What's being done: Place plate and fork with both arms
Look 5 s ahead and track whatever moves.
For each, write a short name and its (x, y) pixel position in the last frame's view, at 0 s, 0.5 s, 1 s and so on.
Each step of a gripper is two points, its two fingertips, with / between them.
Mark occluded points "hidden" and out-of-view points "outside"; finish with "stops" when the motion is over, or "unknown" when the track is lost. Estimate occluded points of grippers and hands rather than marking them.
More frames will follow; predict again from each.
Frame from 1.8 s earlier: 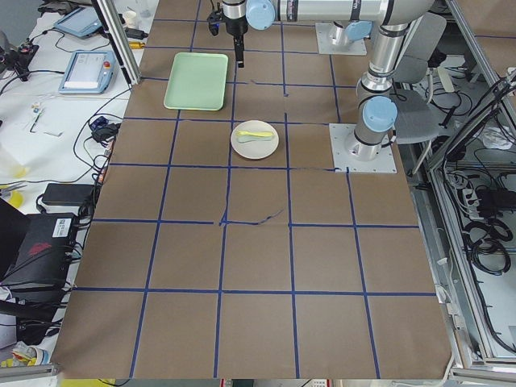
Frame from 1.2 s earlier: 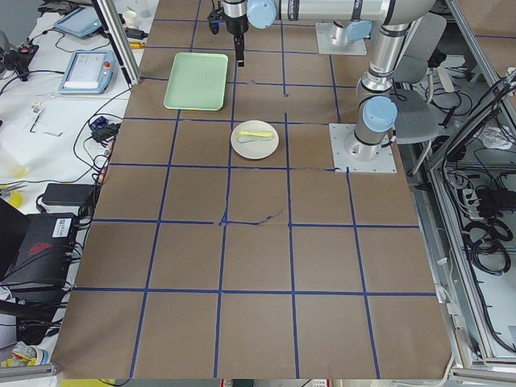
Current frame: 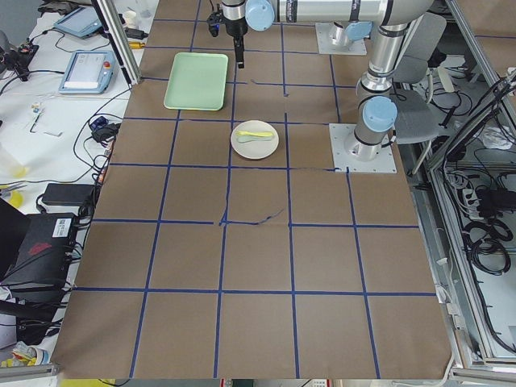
white round plate: (255, 139) (255, 139) (255, 139) (255, 139) (255, 139) (255, 139) (255, 139) (245, 127) (235, 114) (223, 101) (209, 85)
robot's left gripper: (241, 69)/(240, 53) (243, 69)/(241, 54) (240, 79)/(239, 64) (234, 129)/(235, 110) (250, 158)/(252, 140) (254, 164)/(256, 147) (256, 163)/(257, 153) (251, 159)/(251, 157) (240, 145)/(239, 144) (219, 115)/(218, 114) (203, 97)/(203, 96)

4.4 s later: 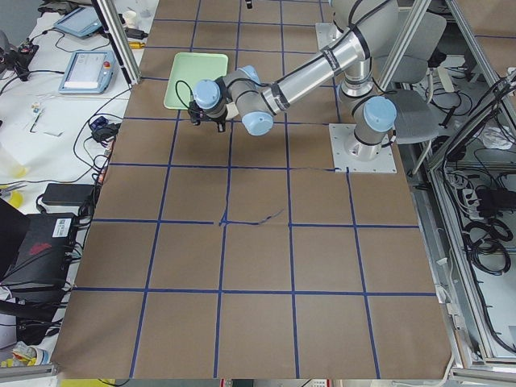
white round plate: (227, 104) (212, 88) (199, 74) stops
robot's left gripper: (224, 123)/(224, 122) (205, 99)/(205, 98) (199, 92)/(199, 91) (193, 91)/(193, 90) (195, 89)/(195, 88) (191, 90)/(193, 79) (196, 95)/(198, 78) (218, 88)/(220, 73) (233, 81)/(235, 65) (240, 85)/(241, 69) (241, 87)/(242, 71)
robot's right gripper: (249, 9)/outside (249, 9)/outside (249, 9)/outside (249, 10)/outside (249, 9)/outside (248, 10)/outside (230, 18)/(230, 7) (212, 32)/(213, 22) (204, 47)/(206, 38) (199, 58)/(200, 51) (199, 66)/(200, 60)

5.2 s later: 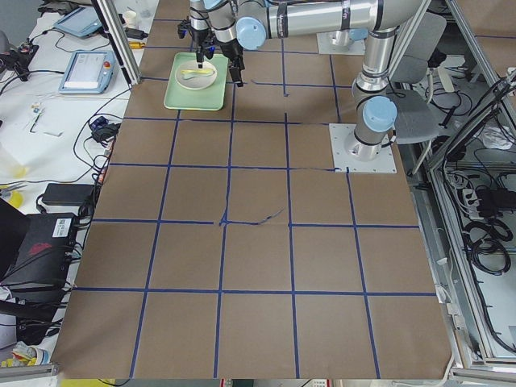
yellow plastic fork: (197, 72) (197, 72) (197, 72) (196, 70) (196, 68) (195, 61) (194, 55) (193, 51) (198, 55) (202, 58) (202, 58)
robot's right gripper: (200, 69)/(201, 63) (201, 72)/(202, 67) (202, 73)/(203, 68) (202, 74)/(203, 69) (203, 73)/(203, 71) (203, 72)/(203, 71) (201, 62)/(201, 61) (202, 54)/(202, 54) (208, 59)/(209, 59) stops

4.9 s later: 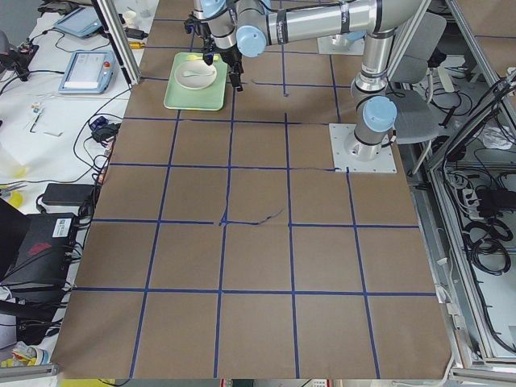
robot's left gripper: (241, 91)/(241, 75) (241, 91)/(241, 75) (235, 90)/(236, 73) (218, 80)/(219, 64) (216, 78)/(218, 61) (222, 79)/(223, 63) (230, 80)/(230, 64) (245, 77)/(243, 61) (245, 76)/(244, 61) (248, 69)/(246, 54) (248, 66)/(247, 51)
robot's right gripper: (209, 61)/(209, 60) (208, 60)/(209, 57) (210, 42)/(211, 32) (224, 20)/(224, 8) (231, 16)/(231, 5) (235, 13)/(235, 2) (239, 6)/outside (240, 1)/outside stops

